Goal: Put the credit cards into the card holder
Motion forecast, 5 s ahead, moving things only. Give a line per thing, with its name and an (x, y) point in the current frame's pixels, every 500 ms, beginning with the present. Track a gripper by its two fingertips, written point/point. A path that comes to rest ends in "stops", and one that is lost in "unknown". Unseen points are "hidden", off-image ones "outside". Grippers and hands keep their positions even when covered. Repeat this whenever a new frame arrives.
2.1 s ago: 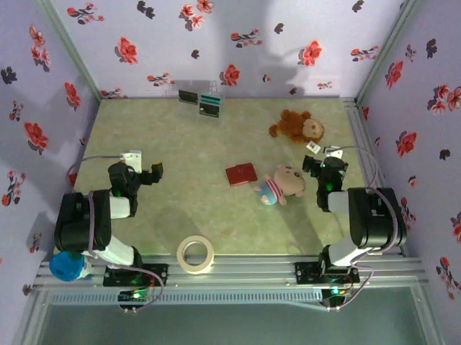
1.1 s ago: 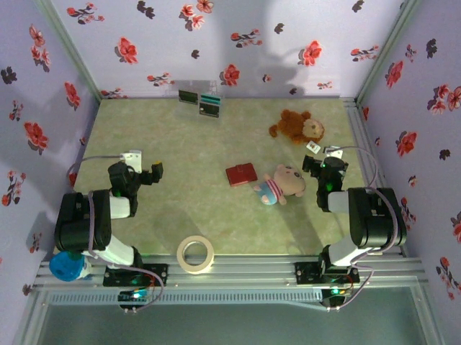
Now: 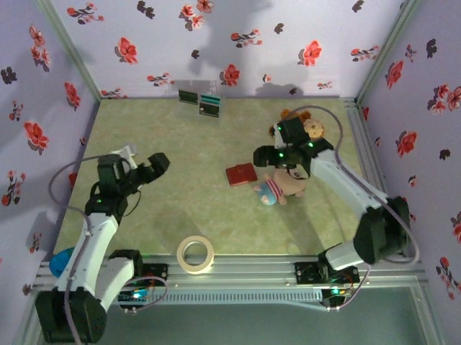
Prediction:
red leather card holder: (241, 175) (241, 175) (241, 175) (237, 177) (226, 181) (189, 181) (194, 194) (194, 196) (194, 196) (210, 193) (225, 189)
robot's left gripper: (150, 168)/(166, 157) (168, 189)/(187, 178) (170, 191)/(189, 179) (173, 192)/(192, 180) (181, 186)/(196, 173) (161, 192)/(171, 172) (164, 194)/(175, 177) (171, 196)/(183, 183) (171, 197)/(183, 186) (183, 196)/(194, 188) (189, 191)/(199, 183)
robot's right gripper: (258, 160)/(276, 161) (237, 164)/(250, 163) (236, 168)/(246, 165) (236, 169)/(241, 168) (226, 172)/(230, 171) (187, 174)/(191, 172) (201, 203)/(206, 198) (203, 197)/(213, 191) (196, 199)/(206, 194) (215, 193)/(225, 187) (232, 175)/(245, 171)

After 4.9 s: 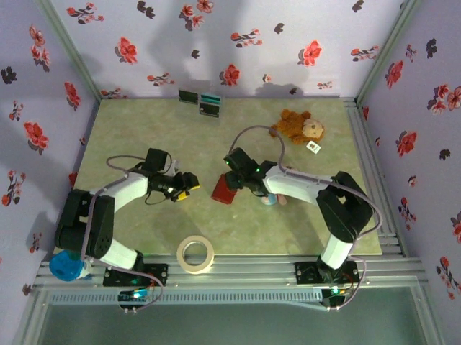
robot's left gripper: (190, 193)/(199, 186) (179, 186)/(191, 178) (170, 194)/(182, 185) (170, 195)/(182, 187) (176, 168)/(189, 160) (176, 167)/(189, 158) (191, 127)/(205, 123) (210, 117)/(222, 113) (213, 123)/(222, 116) (217, 122)/(224, 114) (218, 120)/(224, 112)
robot's right gripper: (231, 179)/(244, 175) (231, 134)/(243, 135) (217, 114)/(228, 118) (217, 118)/(227, 122) (218, 120)/(226, 124) (221, 120)/(229, 125) (229, 108)/(238, 114) (273, 128)/(285, 133) (296, 141)/(311, 146) stops

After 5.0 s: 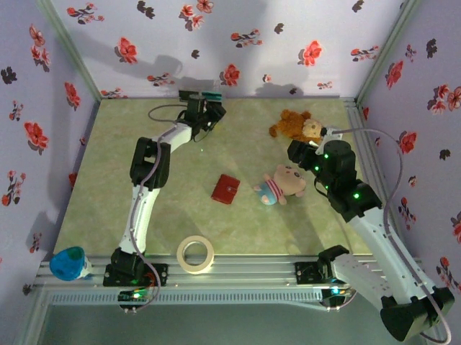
clear acrylic stand with credit cards: (200, 103) (200, 103) (200, 103) (201, 104) (209, 108) (226, 119) (235, 128) (238, 132) stops
robot's left gripper: (218, 120)/(224, 112) (214, 119)/(219, 111) (218, 110)/(223, 103) (219, 118)/(223, 110) (225, 121)/(230, 113) (249, 142)/(257, 136) (240, 168)/(250, 163) (215, 156)/(227, 153) (176, 172)/(190, 169) (172, 177)/(186, 174) (171, 182)/(185, 179)
robot's right gripper: (295, 142)/(310, 147) (293, 142)/(309, 147) (291, 141)/(307, 145) (290, 141)/(306, 145) (290, 141)/(305, 145) (289, 142)/(304, 147) (277, 139)/(291, 145) (268, 123)/(277, 128) (265, 121)/(271, 124) (266, 123)/(269, 125) (264, 127)/(268, 128)

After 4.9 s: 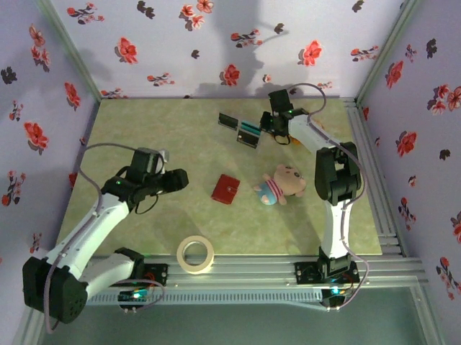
red leather card holder: (225, 189) (225, 189) (225, 189) (225, 189) (225, 189) (225, 193) (225, 199) (225, 202) (225, 201) (222, 200) (216, 202)
clear acrylic stand with credit cards: (238, 132) (236, 135) (228, 147) (222, 151) stops
robot's left gripper: (171, 182)/(185, 178) (170, 185)/(184, 181) (171, 191)/(185, 187) (181, 193)/(194, 189) (207, 187)/(220, 185) (214, 190)/(224, 190) (216, 202)/(216, 202) (217, 205)/(218, 205) (217, 201)/(217, 200) (211, 203)/(215, 201) (202, 209)/(213, 203)
robot's right gripper: (264, 127)/(268, 128) (264, 126)/(266, 127) (251, 131)/(252, 131) (247, 138)/(255, 138) (253, 157)/(264, 157) (252, 166)/(263, 166) (238, 175)/(248, 174) (222, 201)/(231, 198) (228, 199)/(231, 198) (241, 200)/(241, 200) (220, 196)/(220, 196)

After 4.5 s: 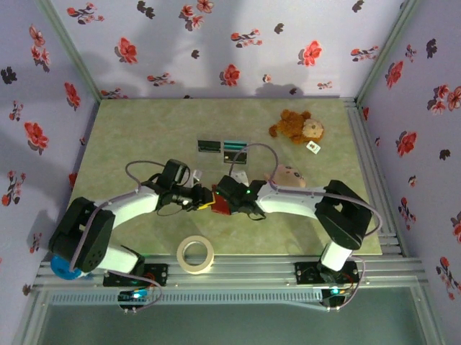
red leather card holder: (222, 200) (216, 202) (210, 205) (204, 207) (205, 207) (206, 207) (209, 207) (213, 206) (216, 204) (220, 206) (222, 207)
robot's left gripper: (212, 203)/(215, 201) (202, 209)/(213, 203) (192, 204)/(203, 197) (192, 205)/(203, 198) (192, 206)/(204, 199) (195, 205)/(202, 201) (200, 203)/(200, 202) (201, 204)/(201, 204) (202, 198)/(202, 198) (204, 201)/(204, 201) (210, 201)/(210, 200)
robot's right gripper: (241, 200)/(241, 200) (220, 196)/(220, 196) (212, 197)/(212, 197) (212, 200)/(212, 200) (209, 197)/(209, 197) (213, 196)/(213, 196) (229, 200)/(229, 200) (240, 199)/(252, 198) (214, 199)/(228, 198) (215, 204)/(228, 204) (227, 188)/(240, 189)

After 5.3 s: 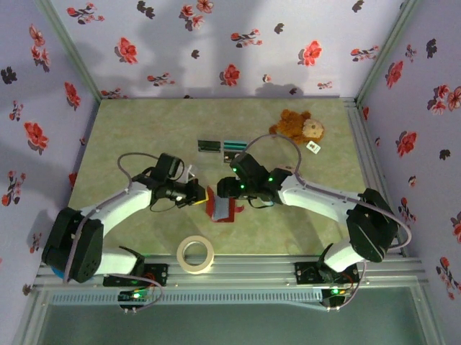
red leather card holder: (220, 206) (222, 208) (223, 210) (224, 212) (224, 214) (225, 216) stops
clear acrylic stand with credit cards: (222, 153) (222, 153) (222, 153) (222, 153) (221, 154) (220, 154) (221, 153) (228, 148) (236, 145) (239, 144) (240, 144)
robot's left gripper: (207, 198)/(208, 198) (210, 200)/(211, 200) (211, 199)/(211, 199) (212, 202)/(212, 202) (211, 206)/(212, 206) stops
robot's right gripper: (221, 190)/(235, 191) (229, 185)/(243, 184) (248, 144)/(261, 139) (245, 132)/(251, 129) (242, 137)/(245, 135) (241, 145)/(246, 141) (241, 146)/(243, 145) (244, 152)/(244, 152) (250, 156)/(252, 157) (242, 144)/(261, 142) (239, 151)/(258, 147)

